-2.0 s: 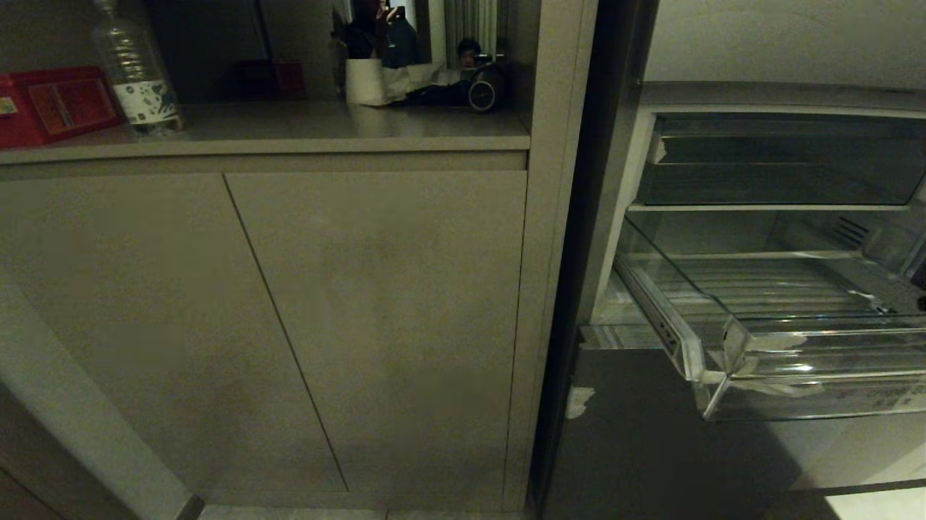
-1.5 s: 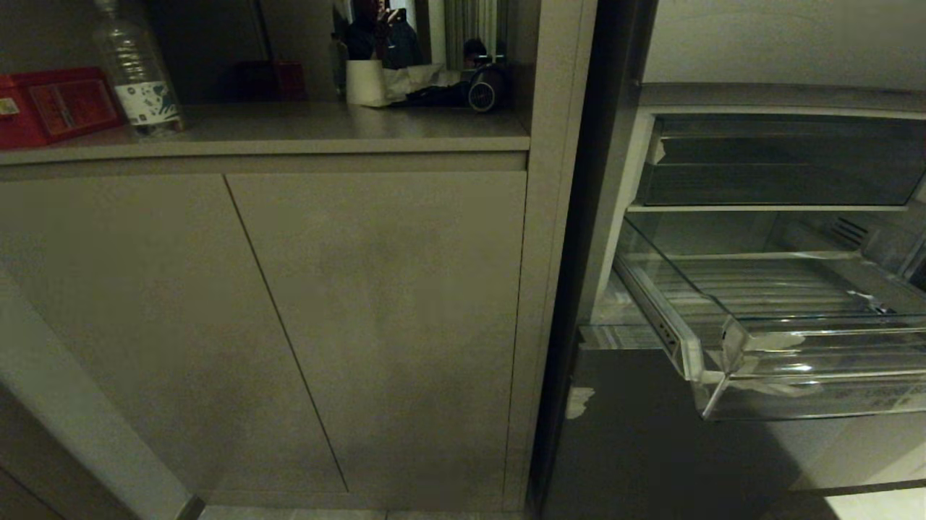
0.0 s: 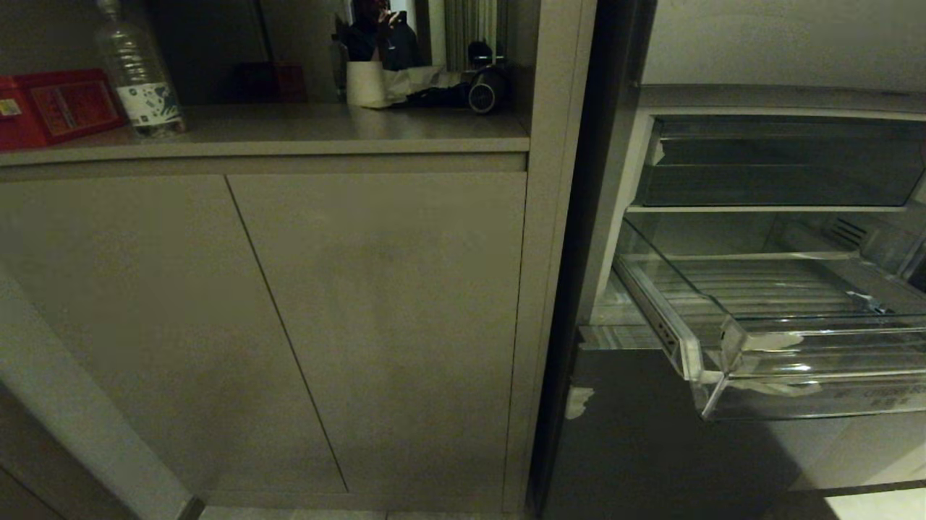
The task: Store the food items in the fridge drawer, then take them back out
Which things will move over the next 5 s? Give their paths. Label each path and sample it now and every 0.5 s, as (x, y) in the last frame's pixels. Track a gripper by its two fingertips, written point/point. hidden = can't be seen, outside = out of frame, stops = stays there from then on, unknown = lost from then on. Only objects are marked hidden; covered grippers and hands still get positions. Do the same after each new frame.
green bell pepper: hidden hidden hidden hidden hidden hidden hidden (922, 390) (915, 403) (912, 413) (912, 413)

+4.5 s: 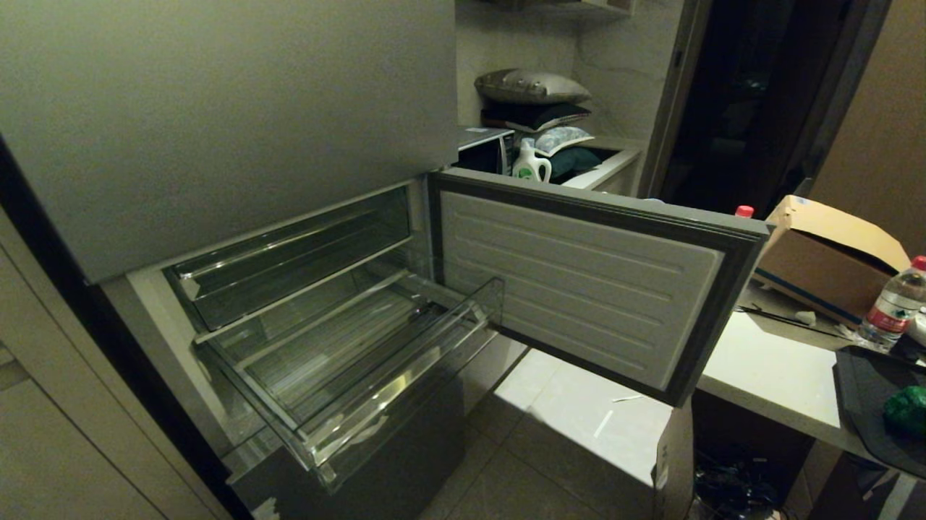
robot's right gripper: outside outside outside outside outside outside outside outside (919, 382)/outside (906, 379)/outside (881, 377)/outside

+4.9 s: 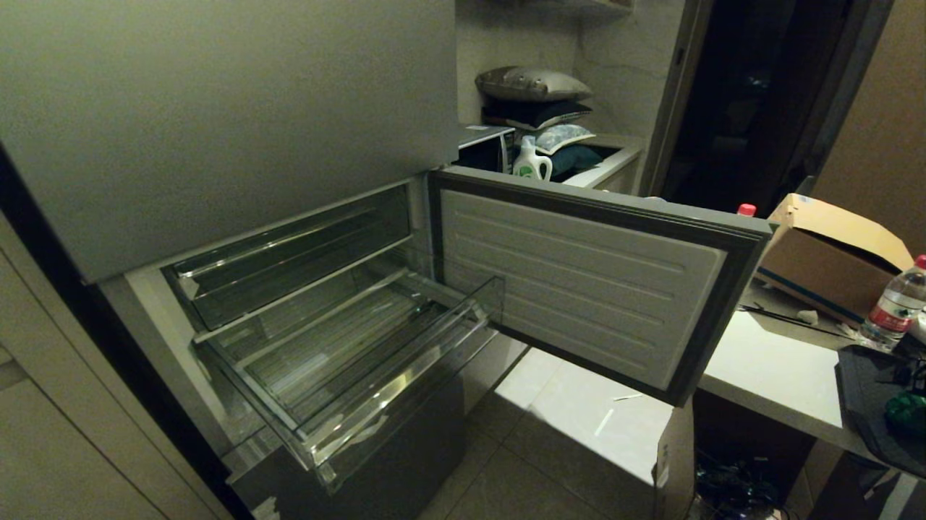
green bell pepper: (912, 413) (912, 413) (912, 413) (912, 413) (912, 413) (912, 413) (913, 412) (914, 412) hidden hidden (848, 125)
robot's right gripper: (882, 377)/outside (882, 382)/outside (889, 383)/outside (891, 389)/outside (896, 397)/outside (893, 401)/outside (891, 399)/outside (898, 404)/outside outside outside (816, 114)/(878, 106)

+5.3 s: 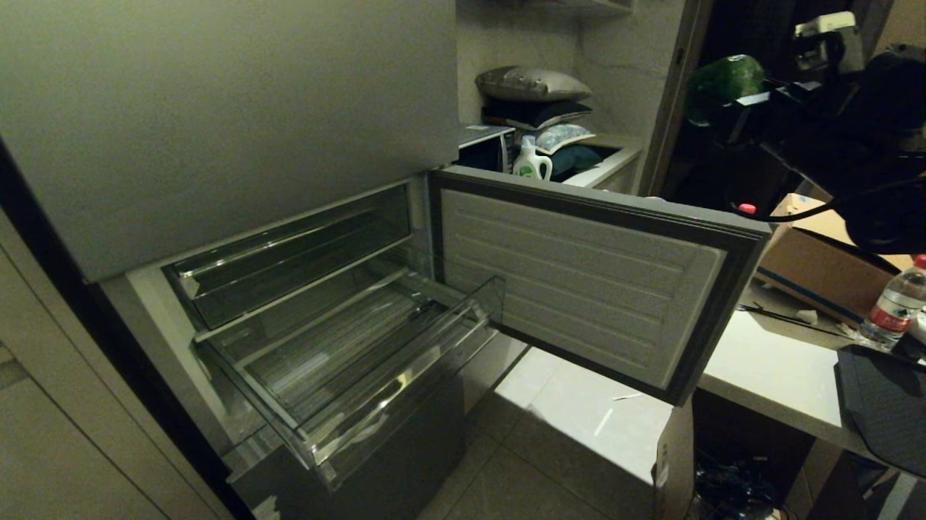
green bell pepper: (726, 91) (596, 110) (503, 155) (462, 203) (437, 242) (435, 277) (435, 287) (435, 284) stops
robot's right gripper: (697, 92)/(749, 79) (570, 104)/(614, 90) (485, 149)/(524, 136) (444, 196)/(478, 188) (418, 242)/(451, 230) (417, 277)/(448, 264) (418, 287)/(448, 274) (418, 283)/(448, 270) stops

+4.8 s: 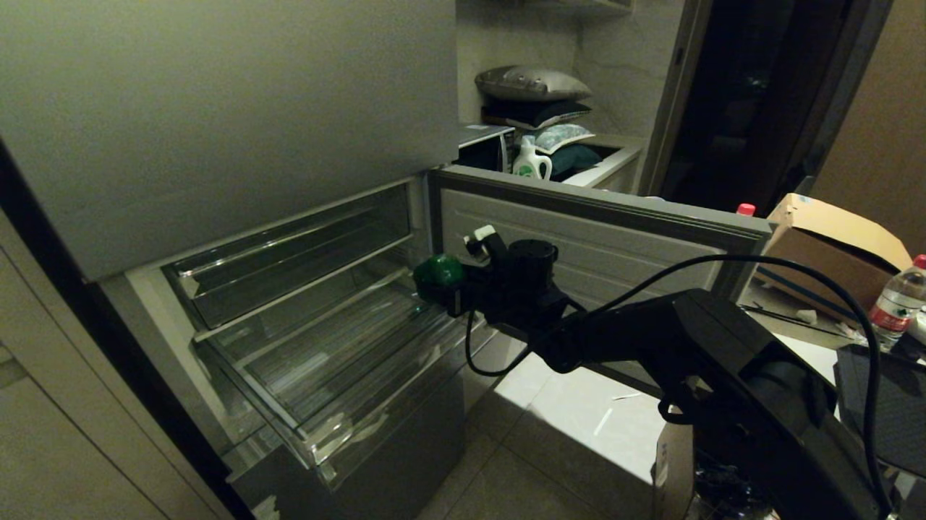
green bell pepper: (440, 279) (442, 279) (441, 284) (434, 297) (425, 300) stops
robot's right gripper: (422, 279)/(453, 264) (424, 279)/(454, 263) (424, 279)/(457, 263) (420, 286)/(458, 267) (419, 290)/(458, 269) (424, 270)/(467, 249) (544, 204)/(572, 195) outside outside outside outside

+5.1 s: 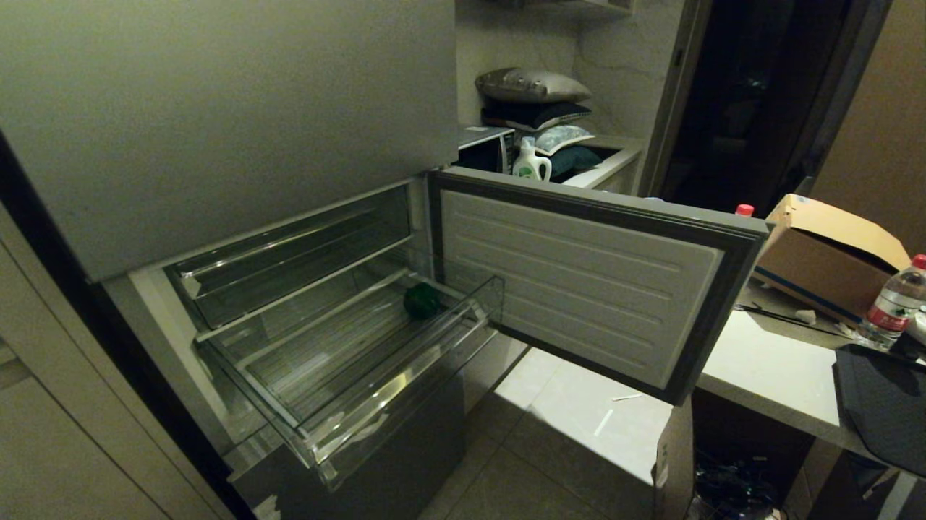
green bell pepper: (422, 300) (422, 300) (422, 300) (422, 300) (422, 300) (422, 300) (422, 300) (422, 300) (422, 300) (422, 300) (453, 299)
brown potato: hidden hidden hidden hidden hidden hidden hidden hidden (913, 191) (754, 173) (710, 174)
robot's right gripper: outside outside outside outside outside outside outside outside (925, 189)/outside (716, 162)/(759, 157) (678, 172)/(720, 160)

